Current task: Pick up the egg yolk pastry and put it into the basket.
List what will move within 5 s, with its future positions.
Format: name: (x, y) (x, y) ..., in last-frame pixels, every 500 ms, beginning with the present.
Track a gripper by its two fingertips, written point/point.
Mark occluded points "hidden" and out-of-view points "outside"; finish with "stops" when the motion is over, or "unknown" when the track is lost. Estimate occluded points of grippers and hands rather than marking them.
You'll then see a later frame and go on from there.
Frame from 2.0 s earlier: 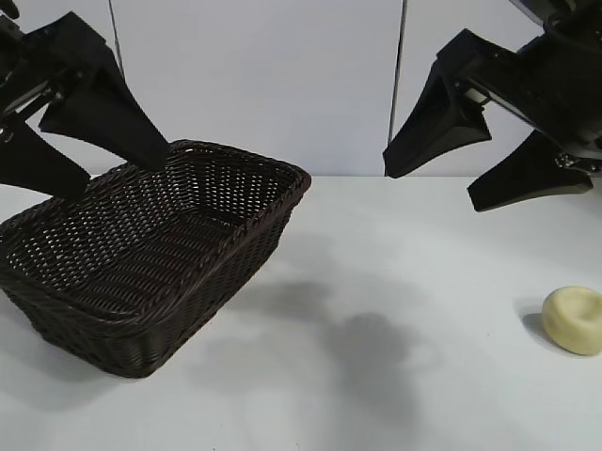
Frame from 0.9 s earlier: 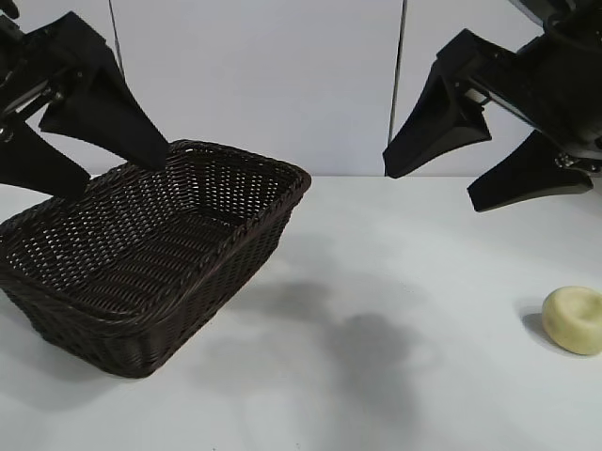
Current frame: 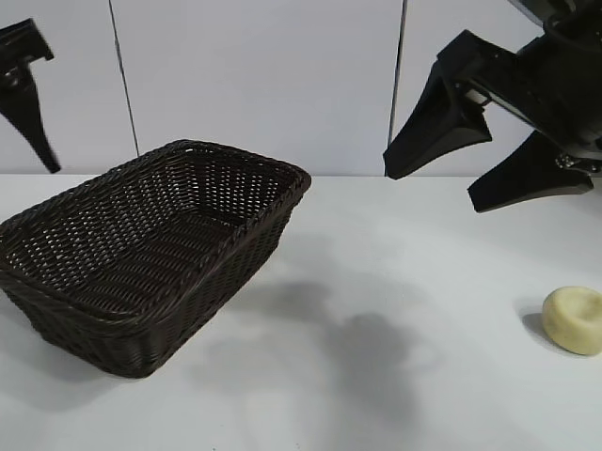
dark brown wicker basket: (150, 254) (150, 254) (150, 254) (151, 254) (168, 241) (194, 219) (219, 201) (231, 220) (244, 240) (243, 269) (244, 278)
left gripper: (56, 170)/(0, 221) (65, 222)/(0, 275) (86, 251)/(0, 315) (93, 285)/(15, 350) (63, 265)/(46, 292) (72, 220)/(55, 241) (87, 203)/(70, 219) (98, 213)/(76, 224) (110, 224)/(83, 228) (115, 250)/(91, 253) (122, 255)/(87, 255)

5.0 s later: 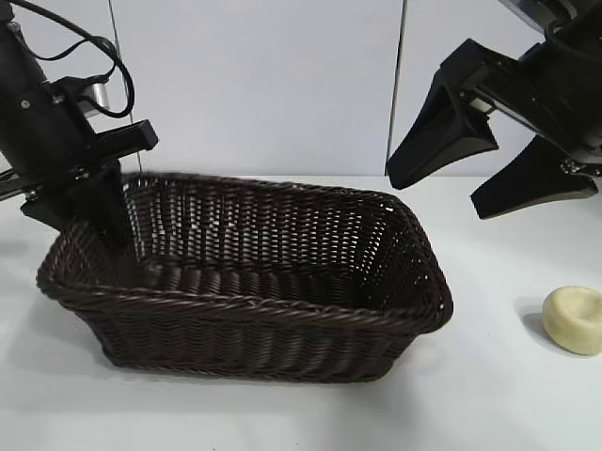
left gripper: (122, 256)/(87, 256) (134, 216)/(55, 238) (58, 159)/(0, 174) outside outside outside outside outside outside outside outside
right gripper: (391, 180)/(475, 209) (391, 180)/(475, 209) (391, 180)/(475, 209) (391, 180)/(475, 209) (391, 180)/(475, 209) (391, 182)/(475, 211) (390, 185)/(475, 213) (391, 184)/(476, 214) (391, 183)/(477, 216) (447, 197)/(538, 229) (519, 204)/(600, 235)

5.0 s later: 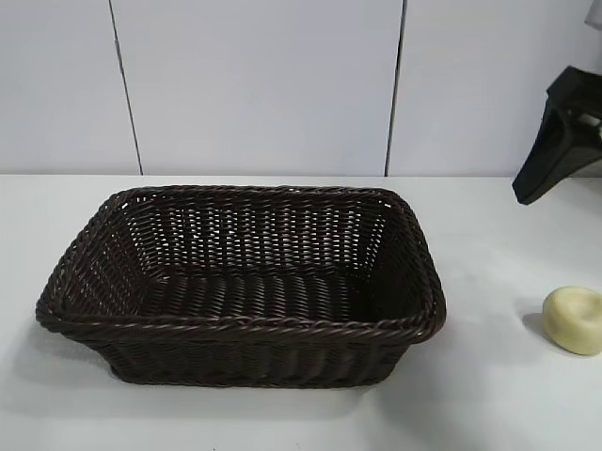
pale yellow egg yolk pastry: (575, 320) (575, 320) (575, 321) (576, 321) (577, 311) (594, 228) (540, 178) (414, 195) (274, 226) (234, 269) (235, 292)
right gripper: (518, 198)/(600, 230) (533, 270)/(600, 288) (550, 292)/(600, 305) (565, 310)/(600, 317) (588, 302)/(600, 305) (600, 214)/(600, 218) (551, 158)/(564, 163) (423, 175)/(439, 180) (276, 209)/(291, 213) (226, 250)/(252, 253) (195, 247)/(273, 259)

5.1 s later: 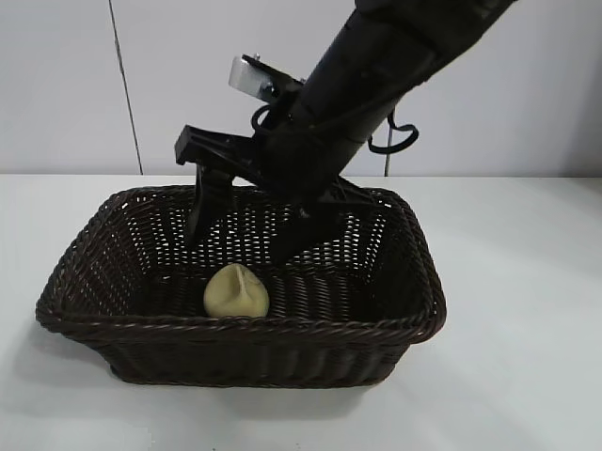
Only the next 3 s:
right gripper: (190, 247)/(277, 260) (268, 169)/(354, 165) (443, 147)/(523, 142) (528, 137)/(600, 134) outside outside outside

